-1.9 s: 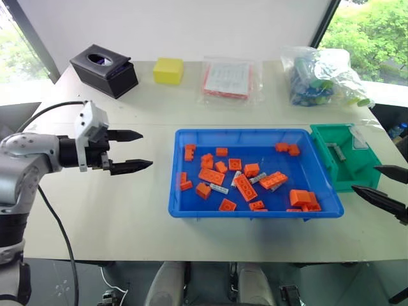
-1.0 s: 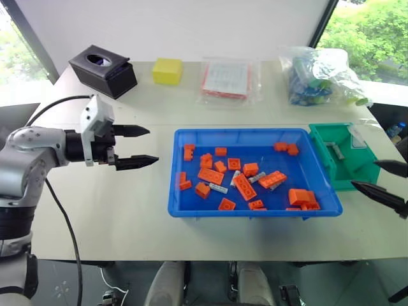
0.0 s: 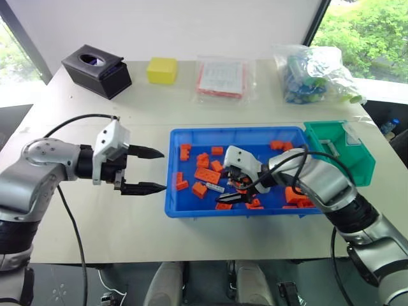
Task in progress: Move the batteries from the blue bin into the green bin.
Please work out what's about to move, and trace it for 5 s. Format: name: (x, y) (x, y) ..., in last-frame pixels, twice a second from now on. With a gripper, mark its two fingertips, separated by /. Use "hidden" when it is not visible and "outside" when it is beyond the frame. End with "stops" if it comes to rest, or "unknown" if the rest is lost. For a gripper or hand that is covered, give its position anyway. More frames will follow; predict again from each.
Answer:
grey battery: (218, 189) (218, 174) (256, 138) (324, 161) (337, 166) hidden hidden hidden hidden hidden (344, 169)
grey battery: (233, 178) (233, 178) (232, 178) (228, 177) (228, 177) (232, 178) (229, 177) (228, 177) (222, 176) (229, 158) (283, 137)
left gripper: (164, 156)/(167, 187) (166, 153)/(169, 183) (170, 153)/(172, 183) (172, 150)/(174, 181) (172, 149)/(175, 180) (171, 147)/(174, 178) (171, 145)/(175, 176) stops
right gripper: (220, 175)/(215, 200) (220, 167)/(217, 180) (259, 132)/(255, 138) (337, 134)/(322, 148) (305, 120)/(286, 133) (229, 163)/(222, 167) (222, 167)/(216, 171) (222, 173)/(217, 178) (222, 176)/(217, 180) (230, 158)/(227, 161) (286, 130)/(278, 134)

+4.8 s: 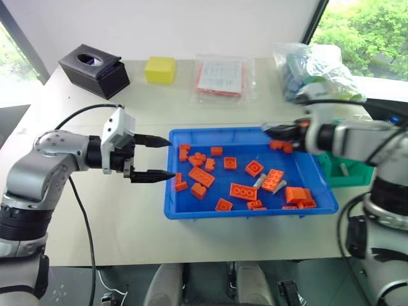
grey battery: (268, 129) (305, 149) (335, 165) hidden hidden hidden hidden hidden hidden hidden hidden
long orange brick: (243, 191) (243, 191) (243, 191) (245, 192) (245, 192) (245, 192) (249, 193) (254, 193) (256, 195) stops
long orange brick: (272, 179) (272, 179) (273, 179) (274, 180) (274, 180) (274, 180) (272, 183) (274, 181) (276, 183) (276, 185) (277, 186)
left gripper: (172, 144)/(176, 175) (172, 147)/(177, 175) (172, 148)/(178, 175) (174, 145)/(180, 173) (175, 145)/(181, 173) (175, 143)/(181, 171) (175, 140)/(182, 169) (174, 141)/(181, 170) (174, 141)/(181, 170) (176, 139)/(182, 168) (177, 138)/(183, 167)
right gripper: (268, 129)/(264, 132) (314, 132)/(298, 137) (336, 139)/(314, 149) (279, 163)/(266, 184) (279, 171)/(267, 192) (274, 169)/(262, 192) (267, 168)/(256, 193) (267, 162)/(255, 185) (263, 163)/(247, 179) (263, 168)/(248, 183) (265, 169)/(254, 185)

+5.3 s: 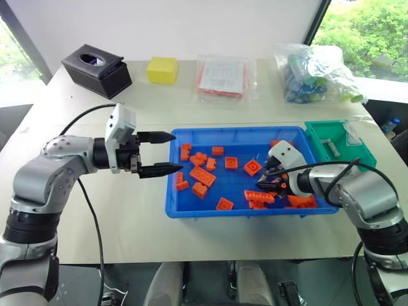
grey battery: (263, 177) (261, 161) (262, 160) (261, 159) (325, 118) (346, 147) (335, 163) hidden hidden hidden hidden
square orange brick: (252, 167) (251, 167) (247, 172) (246, 173) stops
right gripper: (265, 168)/(256, 184) (268, 161)/(263, 175) (266, 158)/(251, 164) (262, 156)/(256, 160) (323, 114)/(318, 117) (343, 139)/(337, 144) (320, 135)/(307, 152) (291, 170)/(290, 194) (283, 182)/(288, 206) (276, 189)/(284, 210) (275, 188)/(283, 206)

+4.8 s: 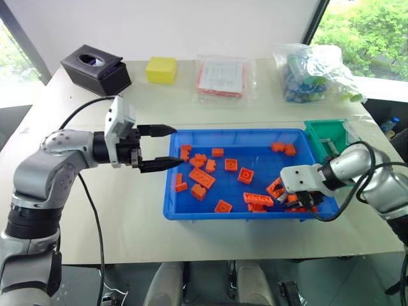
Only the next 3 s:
grey battery: (284, 197) (284, 197) (284, 197) (285, 198) (286, 198) (310, 160) (332, 151)
right gripper: (275, 189)/(283, 207) (276, 187)/(282, 204) (278, 189)/(282, 203) (280, 192)/(282, 202) (281, 194)/(282, 201) (306, 154)/(303, 161) (343, 130)/(329, 142)

